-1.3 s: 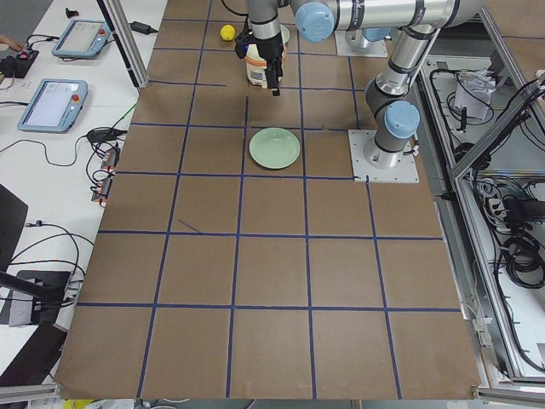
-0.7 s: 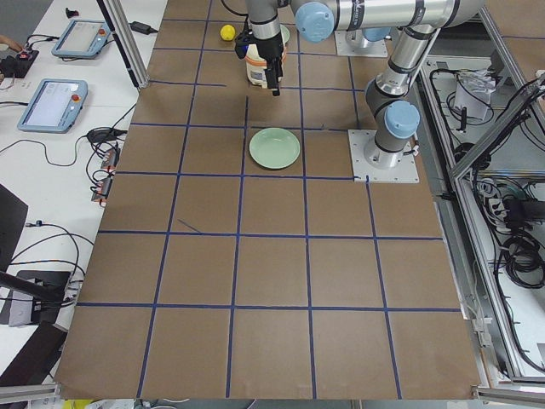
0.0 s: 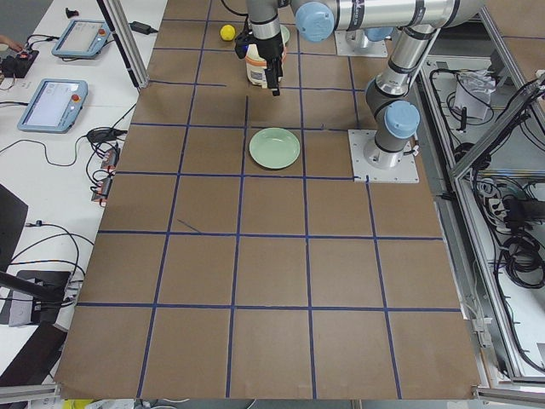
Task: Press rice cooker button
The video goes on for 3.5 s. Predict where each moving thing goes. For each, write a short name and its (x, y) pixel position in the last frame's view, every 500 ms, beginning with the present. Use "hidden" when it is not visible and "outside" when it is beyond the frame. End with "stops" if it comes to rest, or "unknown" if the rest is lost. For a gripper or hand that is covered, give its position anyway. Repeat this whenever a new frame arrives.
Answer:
white rice cooker lid: (265, 50) (265, 50) (265, 50) (265, 50) (265, 50) (265, 50) (266, 43) (268, 34)

